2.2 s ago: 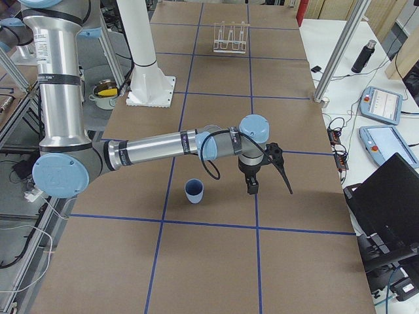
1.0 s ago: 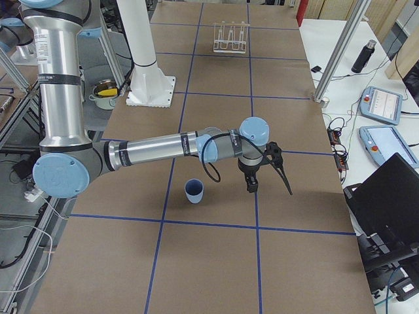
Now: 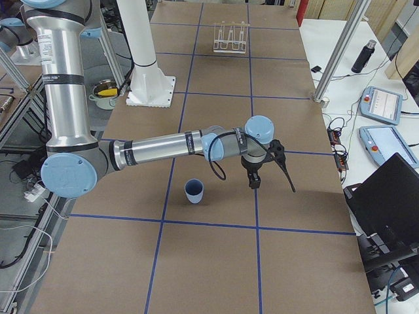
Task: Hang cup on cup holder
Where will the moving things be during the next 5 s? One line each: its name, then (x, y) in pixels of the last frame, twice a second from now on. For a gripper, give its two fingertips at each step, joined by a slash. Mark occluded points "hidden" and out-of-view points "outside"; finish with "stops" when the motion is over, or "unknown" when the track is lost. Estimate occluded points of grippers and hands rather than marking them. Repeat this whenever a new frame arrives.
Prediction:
robot's left gripper: outside/(247, 2) outside/(246, 3) outside/(246, 3) outside/(245, 2) outside/(244, 2) outside/(244, 2) outside/(244, 2) outside/(244, 2) outside/(245, 2) (249, 7)/(249, 11) (254, 16)/(254, 20)
robot's right gripper: (245, 165)/(251, 185) (246, 162)/(251, 182) (238, 159)/(244, 179) (214, 178)/(220, 198) (200, 185)/(207, 204) (197, 186)/(204, 204) (195, 191)/(200, 206) (196, 196)/(197, 199) (203, 181)/(204, 182) (229, 151)/(229, 152) (253, 127)/(253, 128)

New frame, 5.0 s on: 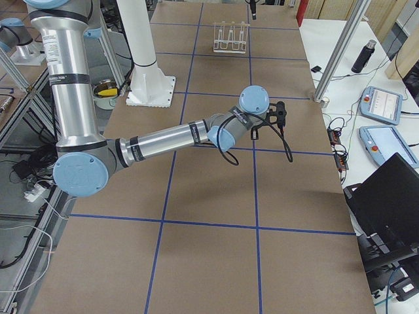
light blue cup: hidden (274, 116) (265, 93) (253, 73) (240, 57) (231, 45) (229, 38) (226, 32) stops
robot's left gripper: (254, 16)/(254, 20) (256, 17)/(257, 21) (259, 22)/(261, 24) (258, 27)/(260, 24) (250, 33)/(255, 24) (241, 34)/(248, 21) (231, 36)/(238, 21) (228, 35)/(235, 20) (225, 37)/(232, 22) (224, 36)/(231, 21) (221, 37)/(226, 25)
robot's right gripper: (254, 127)/(255, 129) (270, 125)/(270, 126) (264, 101)/(263, 102) (250, 82)/(249, 83) (237, 62)/(237, 63) (227, 52)/(226, 53) (225, 42)/(225, 43) (222, 40)/(222, 41) (221, 38)/(220, 39) stops

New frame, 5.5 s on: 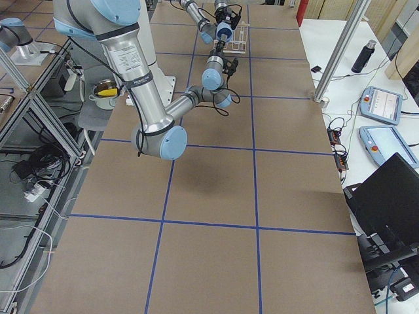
light blue cup: (225, 31) (240, 22) (255, 14) (269, 6) (275, 1) (268, 4) (260, 7) (253, 13) (246, 20) (243, 25) (243, 28)
robot's left gripper: (220, 37)/(226, 25) (230, 29)/(234, 17) (252, 15)/(256, 3) (264, 6)/outside outside outside outside/(262, 2) (250, 8)/(250, 12) (244, 13)/(244, 19) (243, 17)/(243, 23) (245, 21)/(245, 27)
robot's right gripper: (223, 35)/(217, 49) (225, 46)/(221, 62) (229, 70)/(229, 87) (242, 97)/(243, 115) (250, 127)/(253, 147) (260, 149)/(264, 169) (264, 160)/(271, 179) (256, 158)/(263, 176) (251, 157)/(258, 175) stops

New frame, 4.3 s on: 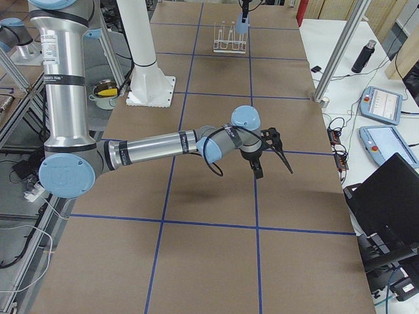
light blue cup: (242, 24) (243, 27) (243, 30) (241, 33) (240, 37) (240, 41) stops
robot's left gripper: (243, 16)/(243, 22) (244, 19)/(244, 25) (244, 24)/(244, 30) (242, 27)/(241, 33) (242, 25)/(241, 32) (241, 23)/(240, 30) (251, 12)/(248, 19) outside/(249, 6) outside/(243, 5) outside/(242, 3) outside/(244, 1)
robot's right gripper: (251, 157)/(258, 176) (251, 157)/(258, 176) (250, 157)/(257, 176) (250, 157)/(256, 175) (249, 157)/(256, 176) (249, 159)/(255, 178) (253, 160)/(258, 179) (259, 152)/(264, 171) (252, 162)/(257, 182) (243, 173)/(248, 193) (238, 180)/(244, 201)

